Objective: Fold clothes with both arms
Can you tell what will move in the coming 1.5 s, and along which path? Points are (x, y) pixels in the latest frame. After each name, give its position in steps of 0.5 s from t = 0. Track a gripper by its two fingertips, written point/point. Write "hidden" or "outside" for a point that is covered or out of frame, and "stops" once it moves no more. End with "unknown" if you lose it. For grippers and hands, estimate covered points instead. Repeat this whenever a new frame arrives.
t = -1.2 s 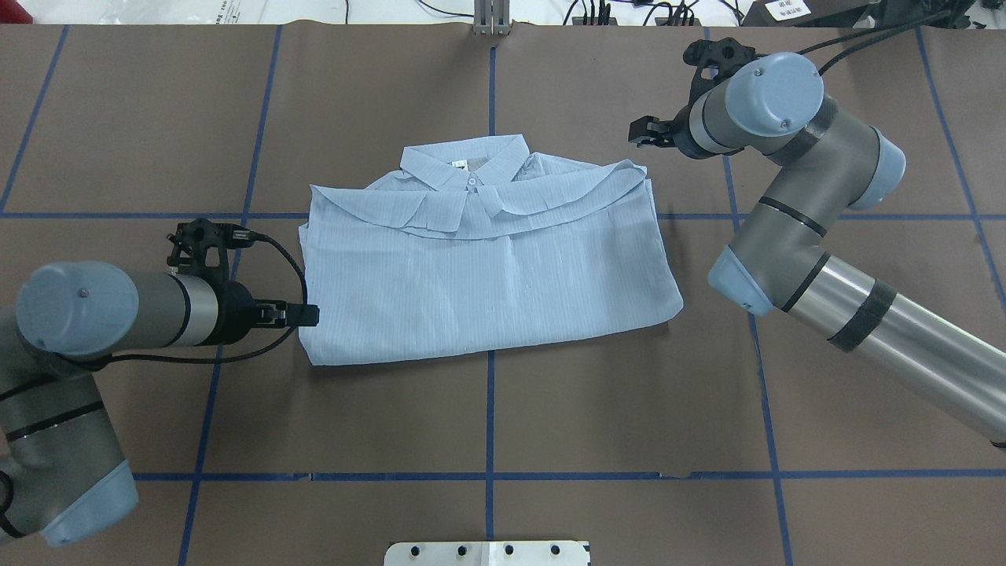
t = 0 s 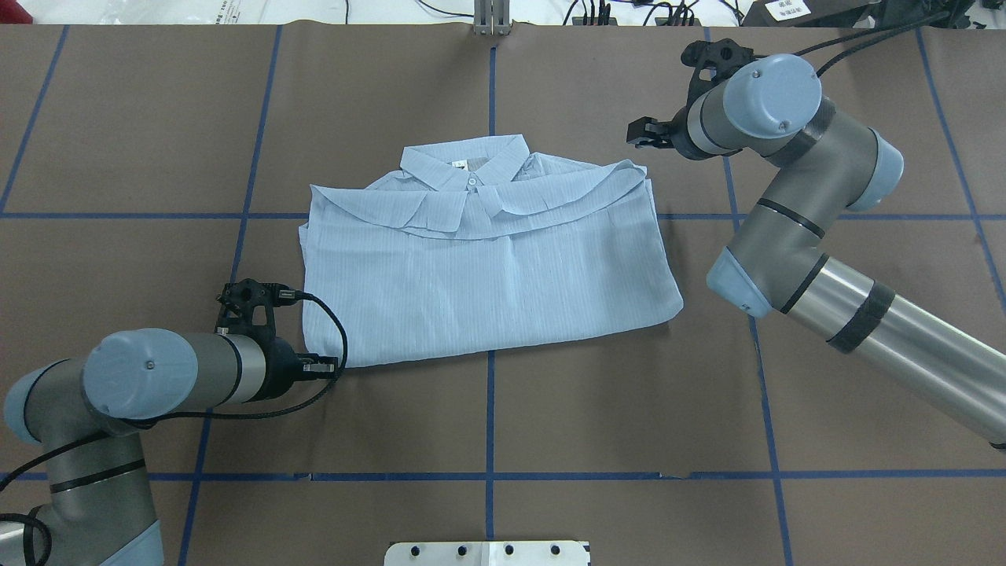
light blue collared shirt: (484, 261) (479, 256) (473, 250) (444, 230)
robot's left gripper: (319, 364)/(339, 365) (325, 355)/(326, 355) (283, 295)/(284, 295) (244, 190)/(244, 190)

